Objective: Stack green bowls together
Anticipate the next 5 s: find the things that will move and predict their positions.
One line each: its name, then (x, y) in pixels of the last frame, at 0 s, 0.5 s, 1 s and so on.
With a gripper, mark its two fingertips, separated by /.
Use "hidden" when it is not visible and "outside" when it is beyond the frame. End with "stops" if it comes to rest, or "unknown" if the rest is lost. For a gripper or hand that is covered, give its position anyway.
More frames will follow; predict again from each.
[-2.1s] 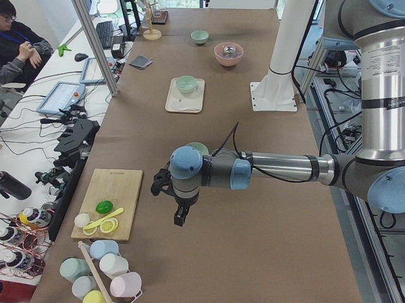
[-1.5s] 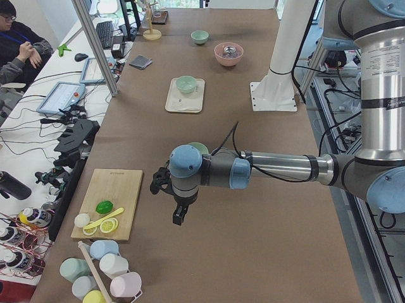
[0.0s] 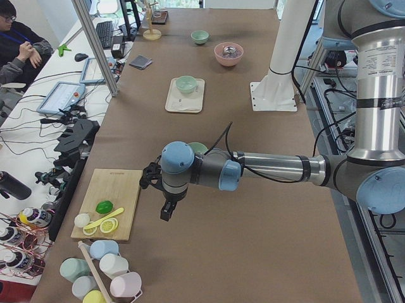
green bowl: (195, 154) (195, 154) (195, 154) (195, 154) (195, 154) (195, 154) (195, 154) (195, 154) (194, 154) (193, 147) (189, 126)
robot's left gripper: (168, 216)/(179, 195) (166, 212)/(178, 192) (167, 191)/(178, 174) (175, 177)/(180, 160) (183, 168)/(185, 152) (187, 168)/(189, 154) (189, 169)/(192, 156) (190, 168)/(192, 157) (191, 165)/(192, 161) (192, 157)/(192, 157) (188, 138)/(188, 137)
robot's right gripper: (200, 4)/outside (201, 5)/outside (199, 12)/(197, 6) (196, 17)/(195, 11) stops

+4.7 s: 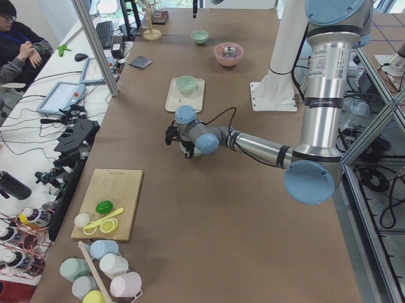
green bowl: (193, 145) (187, 118) (182, 93) (182, 81) (181, 71) (181, 74) (181, 77) stops
robot's left gripper: (192, 153)/(192, 152) (187, 129)/(187, 129) (187, 99)/(187, 99) (188, 83)/(188, 82) (187, 79)/(186, 78) (185, 82)/(185, 82) (186, 84)/(186, 83) (186, 84)/(186, 83) (187, 84)/(187, 84) stops

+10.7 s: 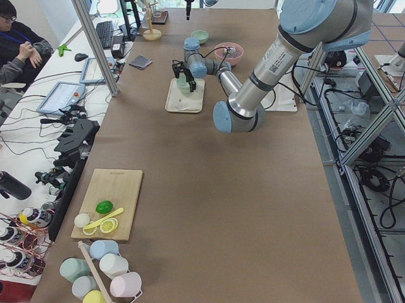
green bowl: (199, 37) (199, 37) (199, 37) (199, 37) (199, 37) (199, 37) (199, 37) (198, 37) (197, 38) (193, 39) (189, 38)
robot's left gripper: (191, 92)/(188, 84) (191, 90)/(187, 78) (190, 97)/(189, 84) (178, 114)/(181, 100) (172, 131)/(177, 115) (172, 140)/(178, 124) (172, 156)/(179, 140) (172, 160)/(180, 143) (172, 159)/(180, 142) (174, 158)/(182, 141) (173, 168)/(181, 150)
robot's right gripper: (188, 20)/(189, 14) (188, 20)/(189, 14) (187, 22)/(189, 17) (190, 26)/(191, 20) (194, 28)/(195, 22) (197, 31)/(197, 26) (198, 34)/(199, 30) (199, 34)/(199, 32) (199, 34)/(199, 33) (196, 34)/(196, 34) (188, 34)/(188, 33)

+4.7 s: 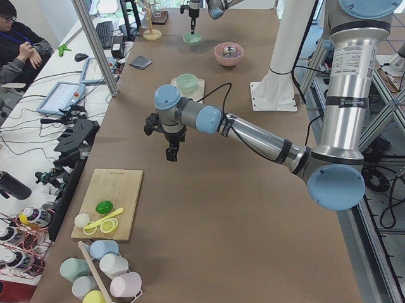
green bowl: (192, 39) (187, 38) (182, 37) (182, 43) (185, 56) (187, 68) (186, 71) (186, 75) stops
robot's left gripper: (175, 160)/(182, 142) (173, 175)/(182, 157) (172, 195)/(183, 175) (173, 197)/(183, 177) stops
robot's right gripper: (193, 34)/(193, 34) (186, 32)/(186, 32) (182, 31)/(182, 31) (183, 42)/(183, 42) (188, 55)/(188, 55) (190, 63)/(190, 63) (189, 67)/(189, 67) (188, 69)/(188, 69) (188, 72)/(188, 71) stops

